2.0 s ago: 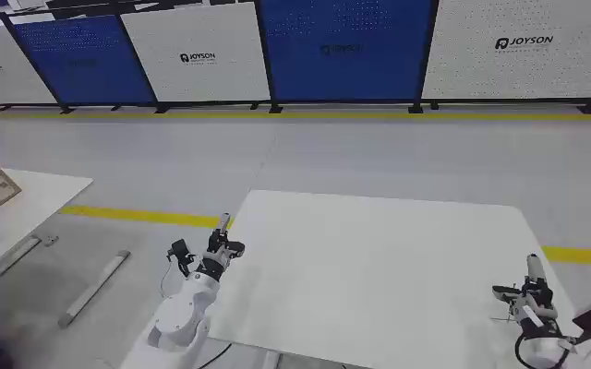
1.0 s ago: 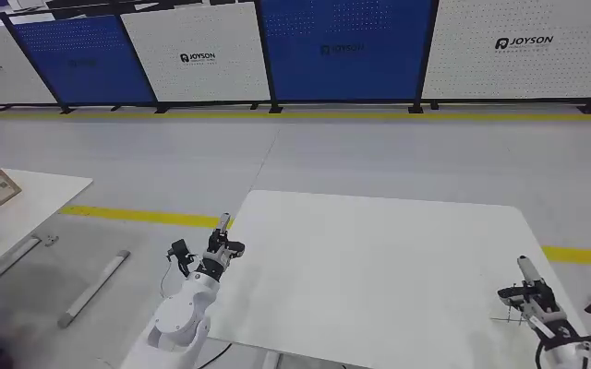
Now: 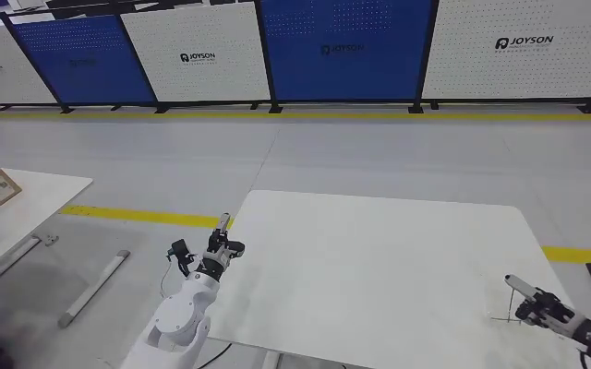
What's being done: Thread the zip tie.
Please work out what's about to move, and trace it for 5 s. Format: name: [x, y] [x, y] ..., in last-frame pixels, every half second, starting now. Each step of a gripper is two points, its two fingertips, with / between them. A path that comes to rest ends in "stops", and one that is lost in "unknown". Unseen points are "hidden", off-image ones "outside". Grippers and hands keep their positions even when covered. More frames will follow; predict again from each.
robot's right gripper: [508, 277]/[520, 305] [513, 303]/[549, 317] [512, 303]/[547, 317] [521, 310]/[563, 328] [517, 314]/[558, 329] [510, 308]/[546, 329] [516, 304]/[553, 328] [520, 302]/[562, 331] [520, 302]/[562, 331] [523, 302]/[571, 331] [523, 302]/[571, 331]

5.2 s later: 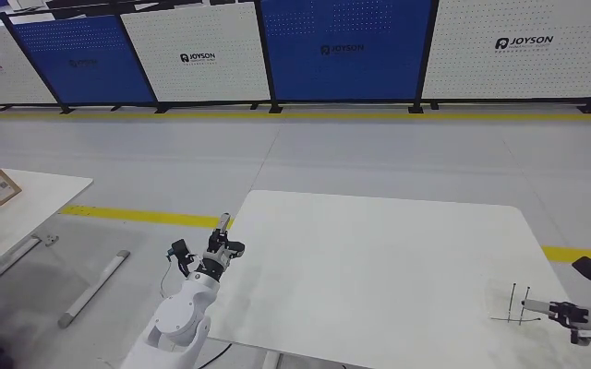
black zip tie: [515, 320] [515, 320] [515, 320] [515, 320] [515, 320] [515, 320] [518, 317] [524, 312] [530, 310] [527, 303] [480, 311]
robot's right gripper: [523, 302]/[571, 331] [520, 303]/[573, 332] [515, 302]/[563, 332] [527, 309]/[552, 326] [530, 313]/[542, 322] [527, 312]/[541, 321] [538, 314]/[539, 315] [543, 307]/[544, 308] [553, 308]/[554, 309] [552, 305]/[552, 305] [499, 301]/[499, 301]

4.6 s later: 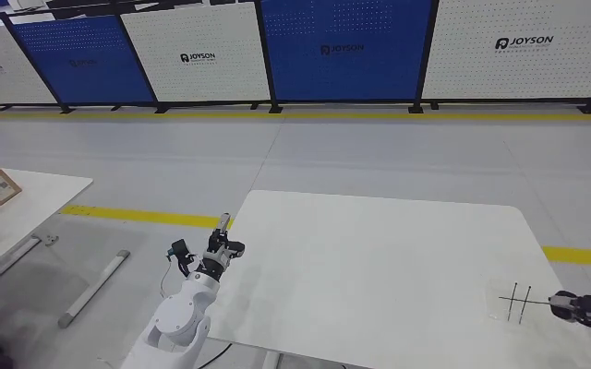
black zip tie: [525, 301] [468, 314] [459, 309] [434, 306] [414, 296] [397, 280] [386, 270] [383, 266] [379, 263] [373, 261] [368, 261]
robot's right gripper: [548, 299]/[548, 299] [487, 305]/[487, 306] [486, 305]/[487, 306] [447, 296]/[447, 296] [437, 296]/[438, 296] [407, 272]/[407, 272] [404, 270]/[404, 270] [397, 261]/[397, 261] [397, 259]/[397, 259] [387, 254]/[387, 254] [378, 255]/[379, 255]

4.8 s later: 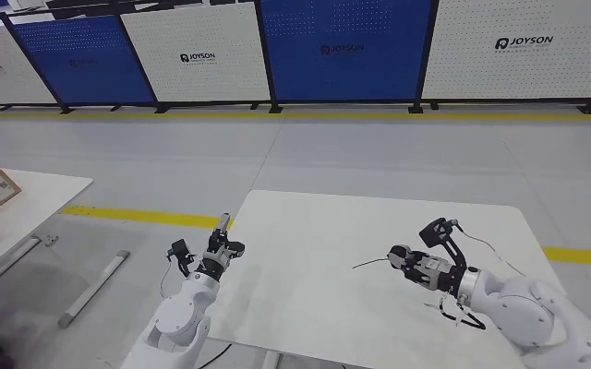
black zip tie: [371, 261] [362, 260] [353, 259] [355, 261] [356, 262] [355, 264] [353, 270] [357, 269] [360, 268] [363, 264] [364, 255]
robot's right gripper: [387, 254]/[387, 254] [365, 253]/[365, 252] [365, 253]/[365, 252] [369, 259]/[370, 259] [370, 259]/[371, 258] [369, 259]/[370, 259] [373, 268]/[373, 267] [378, 260]/[378, 259] [376, 266]/[376, 265] [375, 266]/[375, 266] [378, 254]/[378, 253]

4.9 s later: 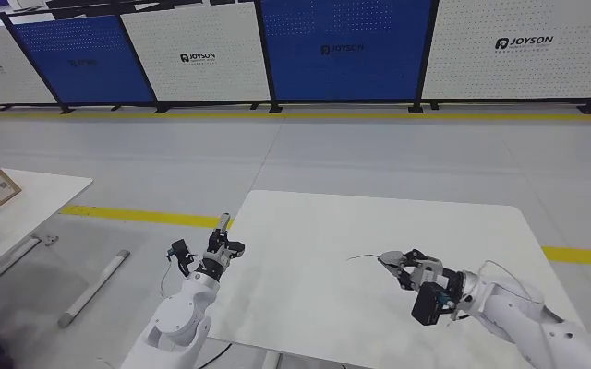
black zip tie: [364, 256] [364, 255] [364, 255] [364, 255] [364, 255] [358, 254] [350, 254] [345, 254] stops
robot's left gripper: [237, 241]/[226, 210] [238, 240]/[226, 210] [282, 272]/[275, 230] [288, 273]/[279, 230] [304, 288]/[294, 242] [317, 287]/[306, 239] [322, 283]/[309, 234] [330, 275]/[312, 225] [341, 270]/[327, 220] [344, 270]/[330, 220] [346, 266]/[336, 228]
robot's right gripper: [377, 255]/[378, 255] [378, 255]/[378, 254] [378, 255]/[378, 254] [378, 255]/[378, 254] [378, 255]/[378, 254] [364, 255]/[364, 254] [361, 254]/[361, 253] [353, 252]/[353, 251] stops

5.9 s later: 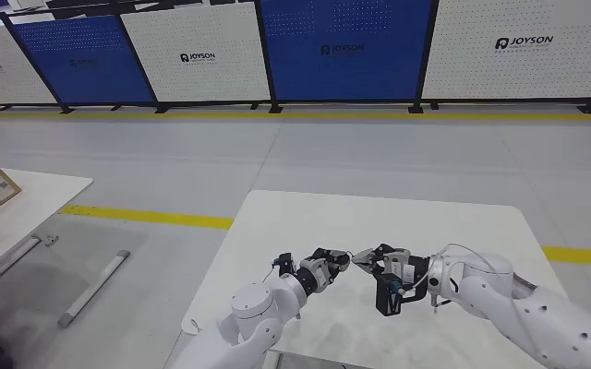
black zip tie: [344, 254] [338, 251] [333, 248] [323, 244] [325, 248] [325, 248] [325, 248] [325, 248] [326, 248] [329, 250] [332, 251]
robot's left gripper: [344, 248]/[344, 247] [328, 236]/[328, 235] [331, 241]/[331, 241] [322, 236]/[322, 236] [324, 240]/[324, 240] [324, 240]/[324, 240] [324, 240]/[324, 240] [324, 240]/[324, 240] [324, 240]/[324, 240] [330, 243]/[330, 243] [330, 243]/[330, 243]
robot's right gripper: [351, 256]/[351, 255] [363, 280]/[374, 226] [366, 283]/[383, 225] [361, 288]/[382, 230] [355, 278]/[381, 228] [350, 267]/[373, 242] [358, 254]/[376, 245] [368, 256]/[374, 266] [364, 255]/[369, 268] [364, 255]/[369, 268] [359, 253]/[364, 271]

